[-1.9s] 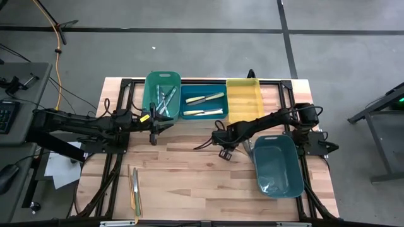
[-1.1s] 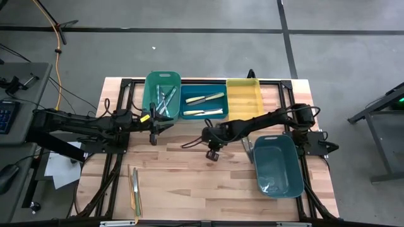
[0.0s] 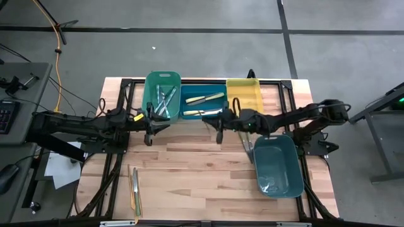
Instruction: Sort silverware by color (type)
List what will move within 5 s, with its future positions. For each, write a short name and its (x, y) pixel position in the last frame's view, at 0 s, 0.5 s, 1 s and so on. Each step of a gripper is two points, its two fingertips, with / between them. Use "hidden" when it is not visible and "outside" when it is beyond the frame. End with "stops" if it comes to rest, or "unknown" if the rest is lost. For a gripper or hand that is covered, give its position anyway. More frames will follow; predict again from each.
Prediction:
wooden knife: (205, 120) (203, 117) (215, 110) (243, 95) (246, 103) stops
robot's left gripper: (170, 120)/(170, 125) (170, 121)/(170, 126) (171, 122)/(171, 127) (171, 123)/(171, 128) (171, 121)/(171, 126) (171, 121)/(171, 126) (171, 121)/(171, 126) (170, 119)/(170, 124) (170, 119)/(170, 124) (173, 139)/(172, 144) (154, 189)/(153, 189)
robot's right gripper: (203, 119)/(203, 118) (202, 115)/(203, 115) (211, 94)/(211, 94) (237, 86)/(237, 86) (243, 97)/(243, 97) (242, 98)/(244, 97) (229, 98)/(231, 96) (217, 116)/(217, 112) (212, 119)/(213, 115) stops

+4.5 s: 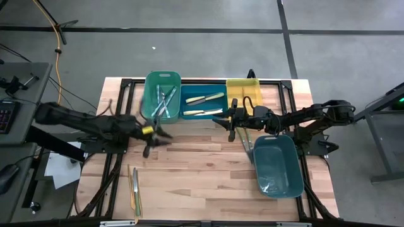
wooden knife: (140, 194) (140, 194) (140, 194) (141, 191) (146, 185) (150, 180) (151, 176) (151, 175) (151, 175) hidden hidden
robot's left gripper: (173, 139)/(172, 144) (154, 189)/(153, 189) (141, 207)/(141, 207) (140, 204)/(140, 204) (153, 187)/(153, 187) (153, 183)/(153, 183) (156, 174)/(155, 178) (155, 171)/(153, 179) (156, 171)/(154, 178) (154, 172)/(154, 173) (155, 171)/(155, 172)

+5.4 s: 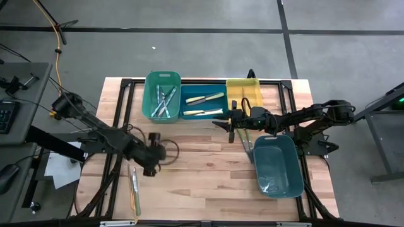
wooden knife: hidden hidden (171, 117) (179, 118) (184, 119) (188, 120) (194, 119) (214, 111) (233, 103) (238, 88) (239, 99)
robot's left gripper: (164, 156)/(164, 156) (175, 129)/(175, 130) (172, 118)/(172, 119) (180, 117)/(180, 118) (190, 121)/(190, 122) (191, 121)/(191, 121) (190, 119)/(190, 123) (171, 110)/(172, 116) stops
robot's right gripper: (212, 122)/(213, 118) (212, 122)/(213, 118) (212, 120)/(213, 116) (201, 122)/(201, 118) (186, 128)/(187, 121) (187, 126)/(187, 124) (189, 124)/(189, 123) (220, 106)/(220, 106) (227, 103)/(227, 103) (242, 91)/(242, 91) (240, 103)/(241, 103)

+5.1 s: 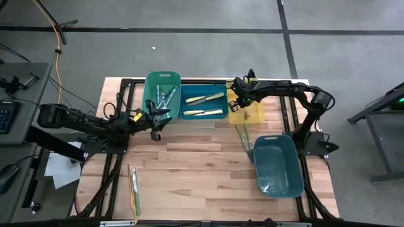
robot's left gripper: (171, 111)/(173, 117) (172, 111)/(173, 118) (171, 110)/(173, 117) (173, 115)/(174, 122) (174, 115)/(174, 122) (174, 116)/(175, 123) (174, 116)/(175, 123) (176, 122)/(175, 129) (165, 170)/(162, 177) (138, 189)/(136, 194) (124, 195)/(124, 195)
robot's right gripper: (240, 104)/(240, 104) (239, 105)/(241, 104) (234, 102)/(236, 100) (227, 111)/(227, 108) (225, 117)/(225, 115) stops

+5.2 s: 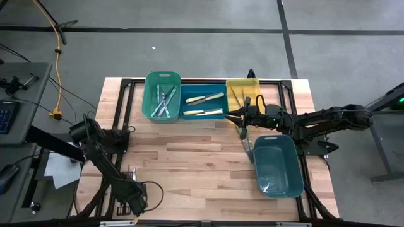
wooden knife: (131, 187) hidden (141, 181) stops
wooden knife: (135, 201) hidden (153, 183) (153, 179) (153, 173) stops
green-handled knife: (136, 192) hidden (150, 180) (150, 175) (150, 170) stops
robot's left gripper: (122, 196)/(122, 196) (133, 194)/(133, 195) (145, 187)/(145, 187) (154, 177)/(154, 177) (160, 171)/(160, 171) (159, 164)/(159, 164) (143, 183)/(143, 185) (133, 180)/(135, 187) (132, 184)/(135, 191) (130, 183)/(134, 190) (130, 185)/(130, 187)

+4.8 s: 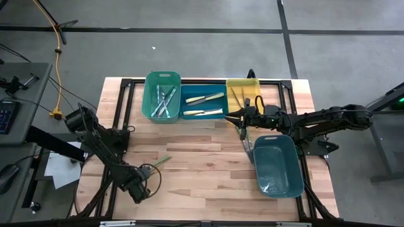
wooden knife: (143, 179) (143, 180) hidden hidden hidden hidden (184, 120) (187, 122) (188, 120) stops
robot's left gripper: (130, 183)/(133, 189) (130, 186)/(130, 187) (129, 194)/(129, 194) (157, 174)/(157, 174) (185, 134)/(185, 134) (186, 125)/(186, 126) (189, 126)/(189, 126) (193, 126)/(193, 127) (190, 122)/(190, 123) (193, 126)/(193, 126) (197, 127)/(197, 127)
robot's right gripper: (225, 118)/(225, 115) (225, 118)/(225, 115) (225, 118)/(225, 115) (225, 118)/(225, 115) (225, 117)/(225, 114) (220, 115)/(221, 112) (204, 115)/(205, 109) (190, 124)/(191, 115) (194, 124)/(195, 114) (191, 126)/(192, 116) (192, 127)/(193, 117)

